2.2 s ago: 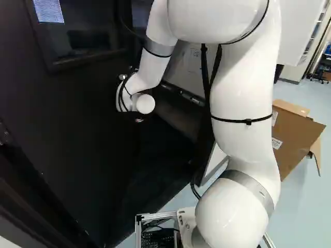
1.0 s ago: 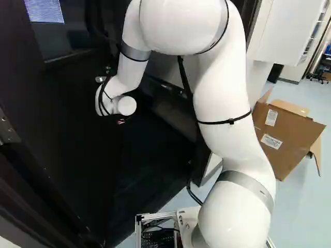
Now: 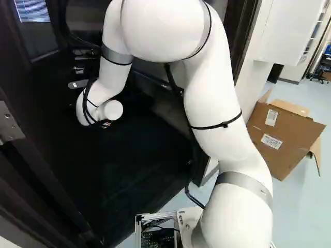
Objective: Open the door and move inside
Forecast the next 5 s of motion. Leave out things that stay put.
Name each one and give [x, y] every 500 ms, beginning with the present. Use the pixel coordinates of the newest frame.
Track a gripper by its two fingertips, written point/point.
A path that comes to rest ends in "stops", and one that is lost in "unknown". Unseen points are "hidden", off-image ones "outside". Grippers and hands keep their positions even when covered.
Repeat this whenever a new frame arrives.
dark door with window: [52, 106] [42, 111] [32, 121] [27, 132] [24, 140] stops
robot's right gripper: [71, 105]/[95, 98] [58, 109]/[82, 99] [43, 115]/[67, 100] [38, 117]/[63, 100] [49, 115]/[73, 99] [65, 109]/[88, 97] [80, 105]/[103, 95] [92, 103]/[115, 96] [105, 103]/[128, 97] [116, 103]/[139, 99] [126, 102]/[148, 99]

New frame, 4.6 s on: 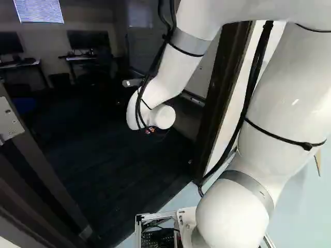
dark door with window: [23, 142] [23, 142] [23, 142] [23, 142] [23, 142] [25, 139] [31, 128] [37, 120] [52, 111] [72, 106] [87, 103]
robot's right gripper: [118, 103]/[141, 99] [128, 102]/[150, 99] [137, 101]/[159, 99] [146, 99]/[167, 98] [153, 98]/[174, 98] stops

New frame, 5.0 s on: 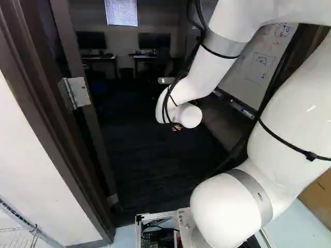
dark door with window: [87, 103] [78, 103] [67, 105] [58, 110] [50, 119] [44, 128] [39, 135] [35, 145] [32, 160] [30, 178] [27, 193]

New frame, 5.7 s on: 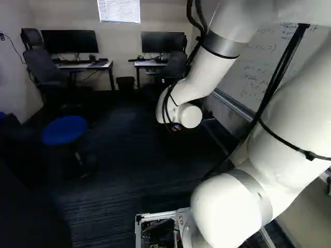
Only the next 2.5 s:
robot's right gripper: [153, 98]/[174, 97] [153, 98]/[174, 97] [153, 98]/[174, 98] [158, 101]/[179, 100] [166, 107]/[188, 106] [171, 111]/[193, 110]

